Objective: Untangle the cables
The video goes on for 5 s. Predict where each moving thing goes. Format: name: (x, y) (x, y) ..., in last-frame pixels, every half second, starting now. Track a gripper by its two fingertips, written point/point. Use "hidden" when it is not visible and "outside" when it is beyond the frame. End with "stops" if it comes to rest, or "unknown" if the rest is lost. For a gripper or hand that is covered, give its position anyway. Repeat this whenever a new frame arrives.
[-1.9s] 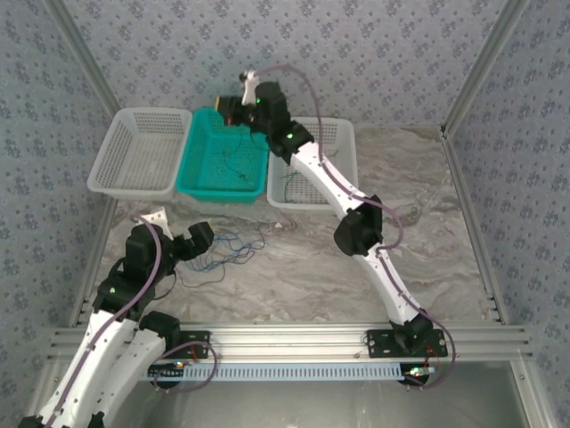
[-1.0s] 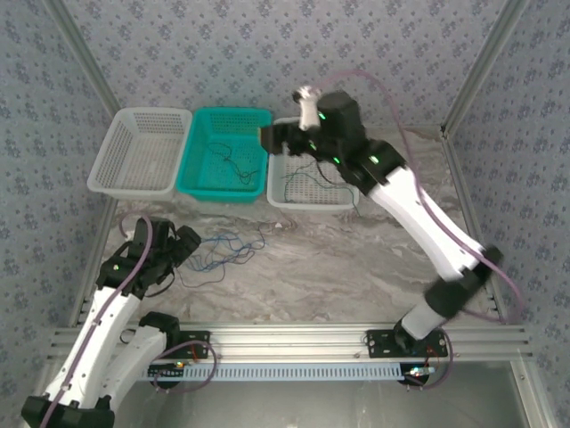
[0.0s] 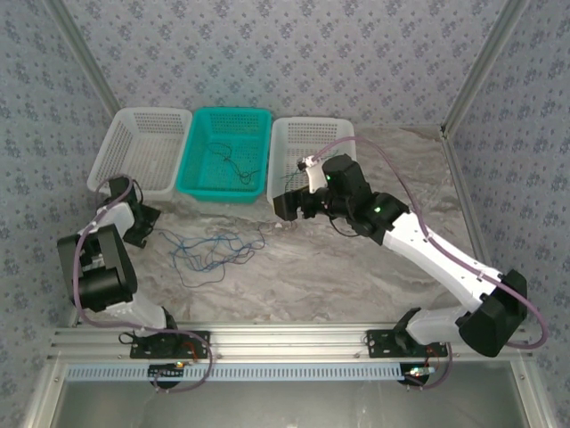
thin black cable: (208, 249) (208, 246) (208, 244) (211, 229) (214, 210) (191, 173) (183, 147) (190, 142) (187, 141) (186, 142) (184, 147)
thin black cable: (216, 259) (216, 259) (216, 259) (221, 251) (228, 241) (226, 236) (224, 232) (224, 231) (224, 232) (226, 234) (236, 234)
thin blue cable: (218, 251) (218, 250) (218, 250) (224, 243) (232, 235) (227, 233) (226, 232) (229, 232) (230, 234) (231, 236) (239, 237)
thin blue cable: (207, 251) (206, 250) (205, 249) (210, 242) (217, 233) (221, 238) (227, 243) (234, 248) stops
robot's left gripper: (144, 239)/(153, 220) (150, 238)/(153, 229) (151, 213)/(152, 212) (202, 169)/(203, 169) (203, 144)/(203, 144) (142, 89)/(142, 89) (130, 29)/(130, 29) (163, 50)/(164, 50) (153, 48)/(154, 47) (150, 47)/(150, 47) (82, 32)/(83, 31)
robot's right gripper: (275, 201)/(298, 192) (283, 198)/(307, 189) (286, 204)/(309, 194) (237, 209)/(255, 190) (201, 204)/(211, 192) (227, 242)/(237, 232) (237, 249)/(251, 238) (216, 214)/(236, 195) (204, 225)/(221, 208) (207, 216)/(208, 215) (263, 242)/(263, 242)

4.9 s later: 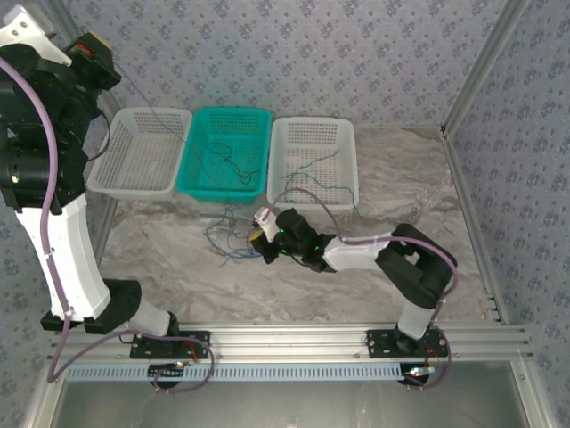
thin black cable: (182, 146) (199, 150) (211, 148) (223, 151) (231, 176) (231, 173) (228, 157) (223, 172) (246, 230) (251, 240) (252, 241)
thin black cable: (233, 234) (256, 235) (282, 237) (312, 225) (303, 231) (291, 240) (288, 243) (285, 243) (259, 260) (255, 260) (254, 258)
thin blue cable: (235, 237) (267, 237) (298, 235) (334, 223) (316, 232) (291, 248) (280, 259) (274, 255) (256, 266) (253, 266) (252, 263)
thin blue cable: (235, 250) (252, 255) (262, 254) (261, 253) (259, 252) stops
robot's left gripper: (94, 39)/(94, 39) (75, 4)/(75, 3) outside (38, 20)/(38, 19) (62, 52)/(62, 51) (161, 59)/(161, 59) (175, 44)/(175, 44) (154, 50)/(154, 49) (149, 179)/(161, 165) (191, 209)/(202, 203) (227, 215)/(240, 216)
robot's right gripper: (252, 239)/(252, 239) (292, 258)/(293, 257) (335, 257)/(335, 257) (392, 246)/(392, 246) (385, 245)/(391, 248) (318, 207)/(348, 201) (251, 186)/(271, 173) (232, 186)/(232, 186) (229, 193)/(229, 193) (230, 189)/(230, 189) (227, 187)/(227, 187)

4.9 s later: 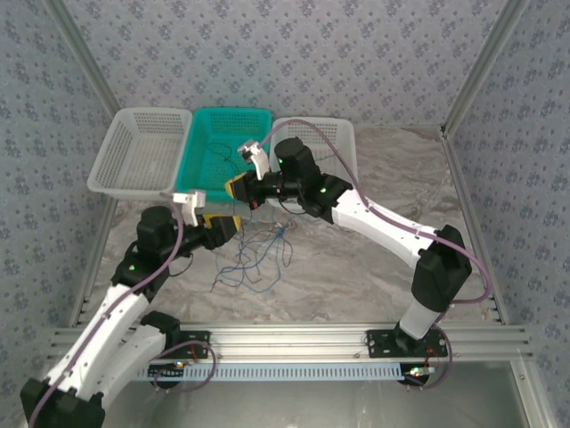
thin black cable: (253, 241) (251, 242) (250, 243) (245, 236) (237, 226) (228, 217) (236, 202) (249, 221) (255, 227) (255, 220) (246, 184)
thin black cable: (255, 259) (254, 256) (252, 254) (249, 250) (247, 248) (244, 245) (266, 248) (266, 251) (266, 251) (268, 249) (272, 248)
thin blue cable: (253, 264) (251, 259) (250, 253) (243, 243) (242, 239) (243, 238) (266, 249) (266, 252) stops
thin blue cable: (257, 251) (253, 252) (248, 253) (243, 253) (240, 250) (237, 248) (248, 241) stops
robot's left gripper: (226, 217)/(238, 218) (230, 202)/(230, 202) (229, 201)/(229, 201) (233, 192)/(233, 192) (223, 188)/(223, 188) (185, 181)/(186, 180) (145, 120)/(145, 120) (218, 217)/(228, 211) (245, 216)/(263, 205) (255, 195)/(256, 195) (228, 126)/(229, 126)
robot's right gripper: (227, 187)/(228, 187) (224, 193)/(226, 191) (264, 230)/(274, 217) (238, 236)/(254, 220) (246, 227)/(247, 227) (256, 228)/(256, 227) (284, 249)/(284, 249) (286, 251)/(287, 250) (286, 253)/(286, 253) (288, 252)/(289, 252) (290, 250)/(292, 248)

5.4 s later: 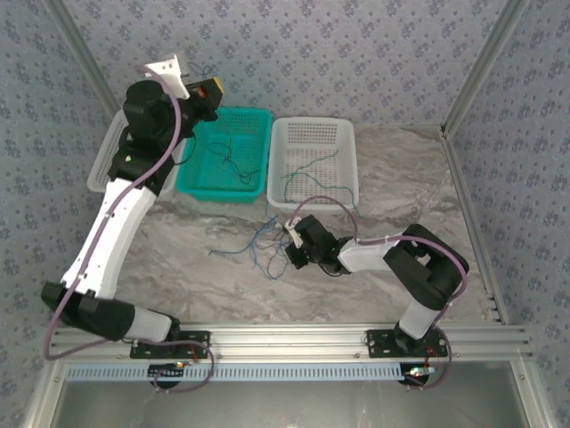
thin black cable: (224, 130) (233, 154) (236, 160) stops
thin black cable: (276, 251) (278, 251) (279, 250) (273, 243) (267, 241) (264, 241) (262, 242) (259, 243) stops
thin blue cable: (270, 252) (271, 252) (271, 251) (266, 251) (280, 255) (278, 253) (276, 251) (277, 247) (283, 242) (289, 236) (296, 241)
robot's left gripper: (216, 81)/(216, 81) (216, 106)/(226, 103) (197, 107)/(218, 101) (213, 184)/(234, 189) (240, 204)/(255, 212) (256, 204)/(256, 204) (235, 153)/(235, 153) (141, 98)/(141, 98) (168, 191)/(169, 190) (179, 218)/(198, 214) (271, 222)/(285, 233)
robot's right gripper: (290, 249)/(292, 248) (295, 252)/(297, 250) (293, 245)/(294, 245) (273, 224)/(274, 223) (264, 211)/(265, 210) (262, 211)/(266, 208) (255, 231)/(265, 222) (290, 249)/(292, 247) (294, 230)/(294, 230) (293, 220)/(293, 219) (293, 221)/(293, 221)

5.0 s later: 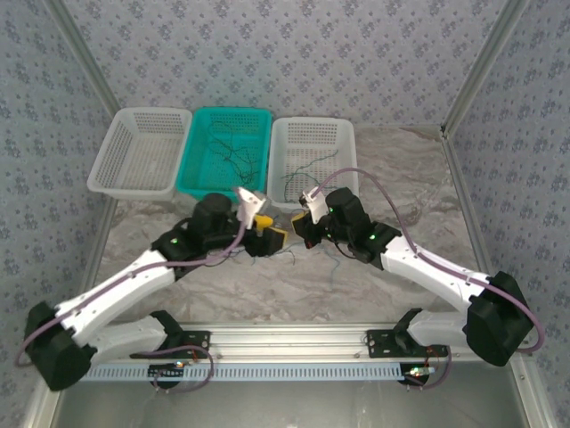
thin black cable: (256, 244) (260, 243) (239, 226) (228, 190) (217, 153) (212, 130) (225, 152) (232, 156) stops
thin blue cable: (296, 241) (296, 243) (290, 246) (290, 248) stops
robot's left gripper: (272, 222)/(286, 234) (287, 216)/(287, 216) (269, 177)/(269, 177) (222, 100)/(223, 101) outside (207, 59)/(207, 59) (205, 105)/(227, 97) (212, 147)/(236, 144) (219, 230)/(241, 227) (227, 237)/(236, 236) (233, 229)/(233, 229)
robot's right gripper: (293, 221)/(293, 221) (295, 222)/(295, 222) (303, 247)/(307, 245) (307, 253)/(312, 250) (307, 249)/(312, 247) (313, 238)/(319, 235) (317, 236)/(323, 233) (312, 231)/(322, 227) (299, 230)/(316, 223) (298, 230)/(316, 223) (295, 227)/(312, 218)

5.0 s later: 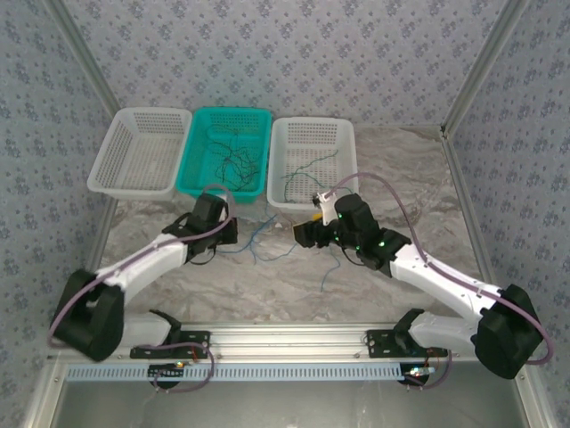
thin blue cable: (289, 251) (293, 250) (264, 236) (181, 194) (143, 144) (125, 109) (134, 136) (145, 160) stops
thin blue cable: (248, 242) (252, 237) (271, 251) (268, 253) stops
robot's left gripper: (233, 229)/(233, 229) (248, 208)/(249, 208) (240, 201)/(240, 201) (168, 148)/(168, 148) (92, 33)/(93, 33) (60, 2)/(61, 2) (98, 64)/(98, 64) (123, 136)/(140, 125) (137, 130)/(159, 120) (209, 209)/(233, 209) (245, 256)/(260, 253)
robot's right gripper: (295, 227)/(313, 219) (265, 217)/(281, 201) (250, 206)/(255, 201) (270, 215)/(285, 203) (284, 215)/(302, 203) (287, 215)/(305, 204) (286, 216)/(303, 205) (285, 215)/(303, 204) (285, 220)/(304, 210) (271, 259)/(286, 250) (282, 250)/(298, 243)

